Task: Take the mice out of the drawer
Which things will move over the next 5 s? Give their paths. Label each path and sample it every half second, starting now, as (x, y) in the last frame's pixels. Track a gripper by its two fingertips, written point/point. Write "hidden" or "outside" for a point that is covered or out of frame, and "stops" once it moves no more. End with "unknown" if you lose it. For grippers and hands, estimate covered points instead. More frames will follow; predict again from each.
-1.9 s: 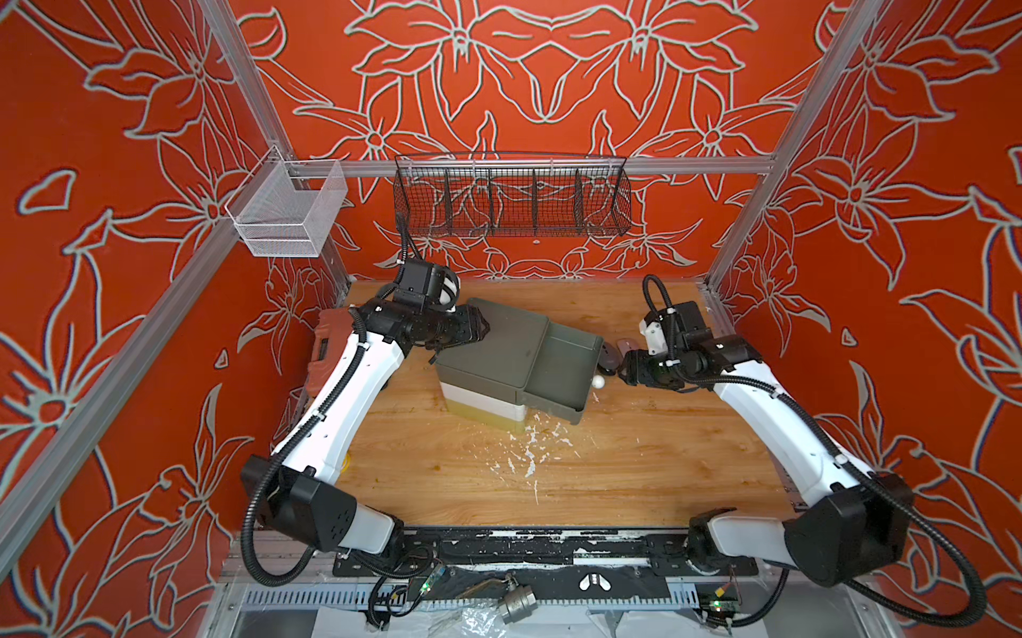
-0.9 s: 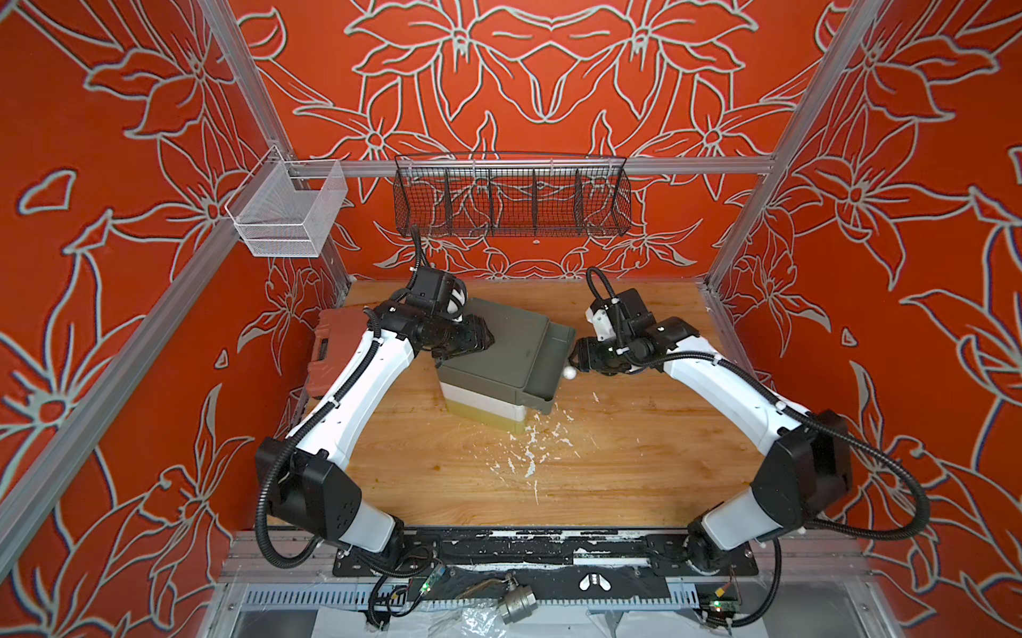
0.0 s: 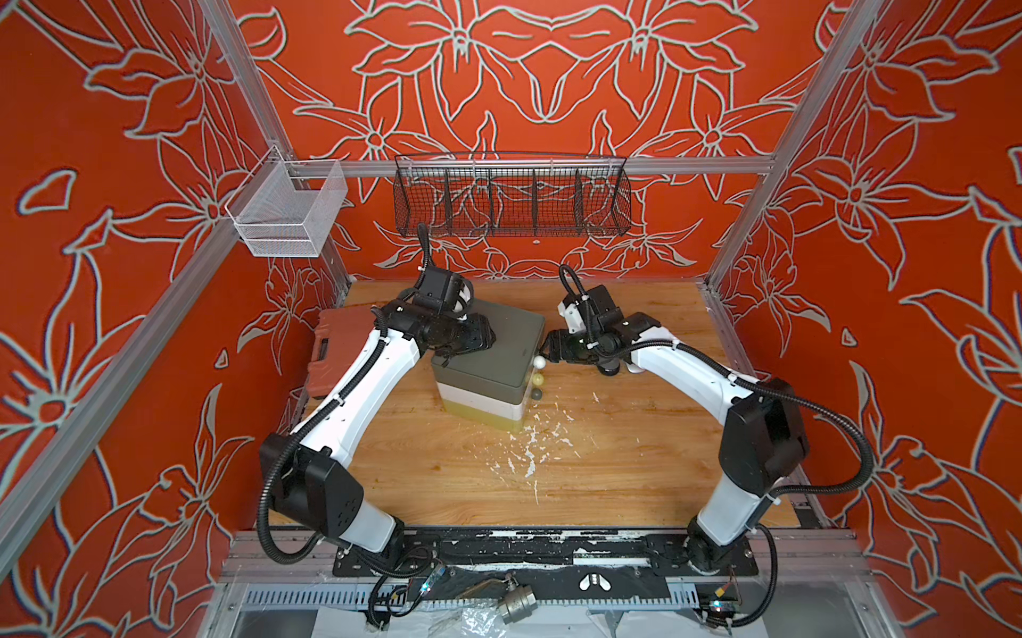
olive drawer with white knob: (493, 354) (487, 354) (482, 352) (477, 351) stops
white drawer with yellow knob: (489, 376) (484, 375) (479, 375) (476, 373) (476, 373) (476, 373) (476, 373) (476, 373) (483, 373) (512, 375) (525, 377)
left gripper: (493, 343)/(493, 332) (492, 338)/(492, 327) (493, 333)/(493, 322) (500, 356)/(501, 340) (505, 383)/(509, 368) (507, 388)/(513, 374) stops
right gripper: (541, 352)/(541, 345) (535, 351)/(535, 343) (530, 349)/(530, 341) (529, 354)/(529, 348) (530, 373)/(530, 367) (526, 376)/(526, 368) (522, 378)/(522, 368) (521, 376)/(521, 368) (528, 376)/(528, 369) (555, 379)/(555, 373) (568, 385)/(568, 378)

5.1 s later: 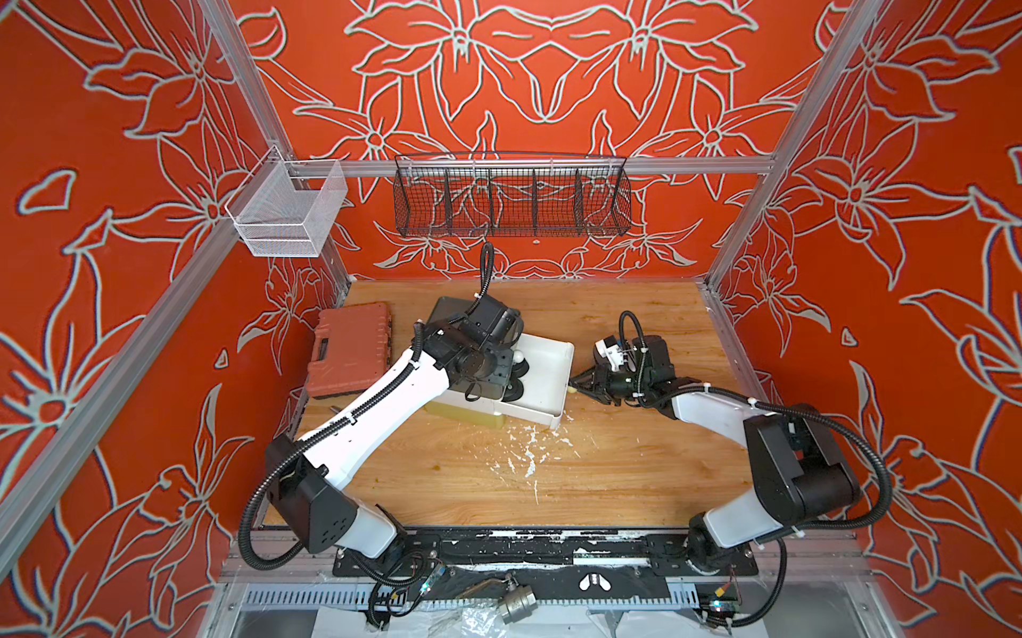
left gripper: (501, 392)/(508, 378) (494, 386)/(499, 372) (475, 381)/(477, 366) (454, 386)/(455, 370) (446, 385)/(446, 369) stops
right gripper: (570, 386)/(570, 380) (565, 380)/(564, 370) (539, 379)/(535, 369) (527, 386)/(519, 374) (526, 384)/(518, 372) (531, 385)/(523, 374) (530, 390)/(522, 379) (520, 397)/(514, 384) stops

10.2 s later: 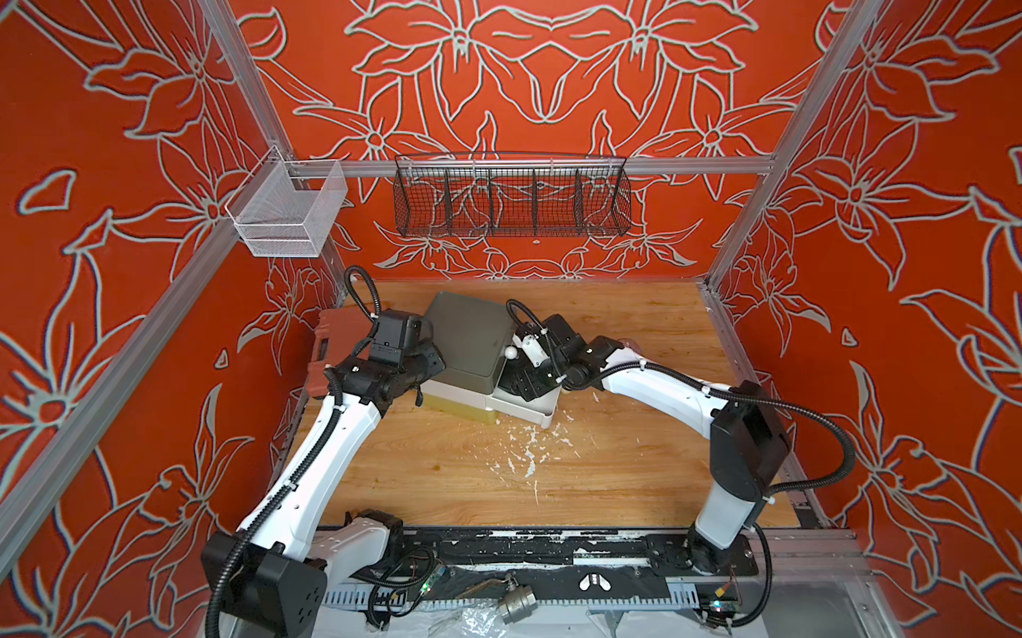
black computer mouse: (509, 384) (509, 384) (509, 383) (507, 380) (508, 376) (521, 372) (557, 365) (596, 390) (613, 405) stops
left gripper: (442, 372)/(442, 357) (442, 372)/(442, 357) (442, 371)/(442, 357) (442, 368)/(442, 354) (442, 366)/(442, 352) (442, 364)/(442, 350) (446, 360)/(446, 346) (458, 358)/(458, 343) (463, 357)/(463, 343) (462, 351)/(462, 336) (462, 344)/(462, 330)
right gripper: (509, 391)/(508, 375) (507, 391)/(508, 375) (505, 390)/(508, 374) (503, 386)/(507, 370) (504, 383)/(509, 367) (518, 380)/(523, 364) (554, 374)/(563, 360) (589, 394)/(603, 387) (604, 407)/(622, 402) (602, 390)/(619, 384) (555, 363)/(563, 352)

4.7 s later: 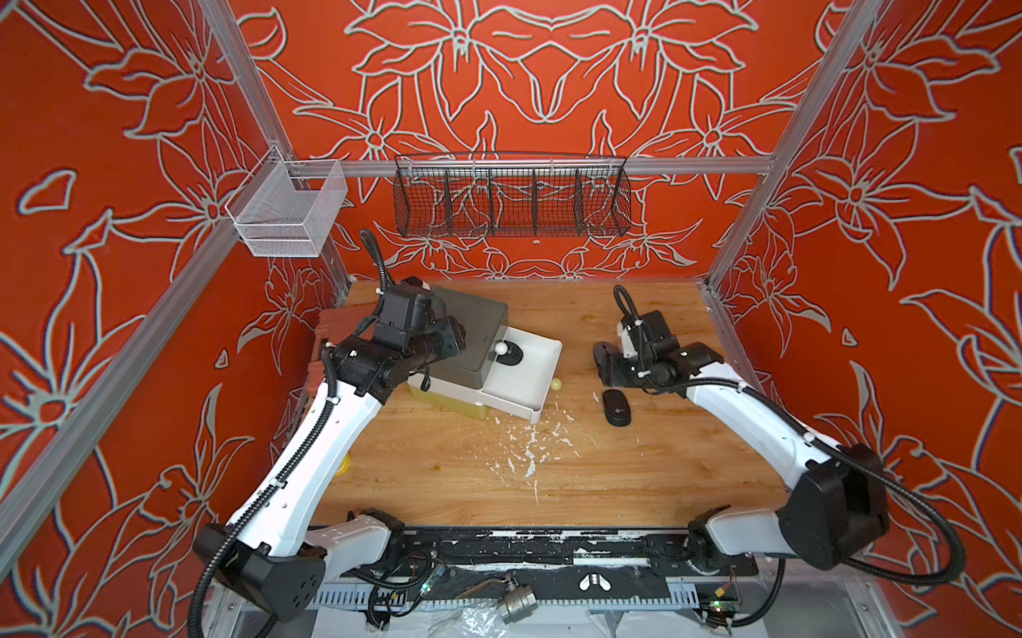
black computer mouse: (506, 352) (506, 352) (506, 352) (506, 354) (514, 362) (520, 366) (521, 367) (521, 366) (525, 363) (548, 354) (571, 345)
right gripper: (600, 378)/(615, 372) (525, 352)/(529, 340) (509, 349)/(514, 337) (508, 348)/(516, 340) (514, 354)/(524, 349) (517, 360)/(528, 356) (517, 371)/(522, 357) (517, 373)/(521, 357) (522, 372)/(527, 356) (544, 363)/(552, 348) (566, 354)/(576, 340)

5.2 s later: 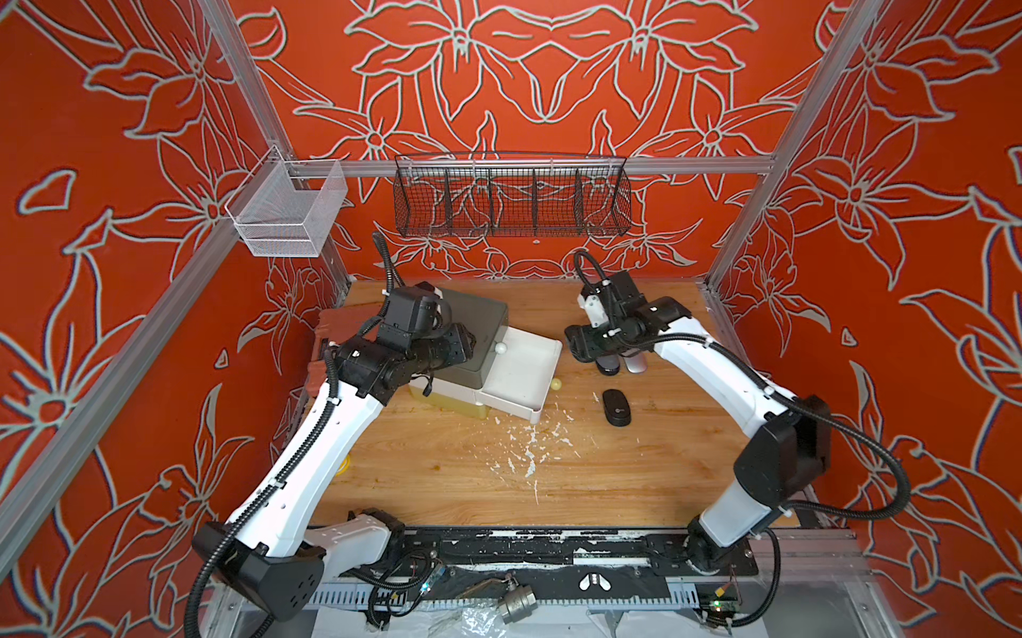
white drawer with yellow knob: (514, 370) (514, 370) (514, 370) (514, 370) (514, 370) (514, 370) (513, 370) (496, 367) (470, 361) (458, 359) (458, 359)
black computer mouse: (580, 341) (624, 367) (646, 388) (647, 398) stops
left gripper: (471, 352)/(471, 338) (493, 361)/(495, 347) (503, 365)/(506, 351) (496, 356)/(498, 341) (466, 334)/(466, 319) (434, 319)/(434, 307) (432, 319)/(432, 308) (437, 322)/(437, 311) (443, 324)/(443, 313) (438, 323)/(438, 311) (420, 319)/(418, 305)
right gripper: (575, 351)/(586, 337) (617, 374)/(633, 366) (637, 391)/(656, 386) (635, 391)/(655, 387) (613, 383)/(626, 377) (579, 390)/(580, 381) (565, 389)/(565, 381) (543, 374)/(543, 366) (516, 361)/(516, 353) (507, 366)/(507, 359) (508, 381)/(509, 375)

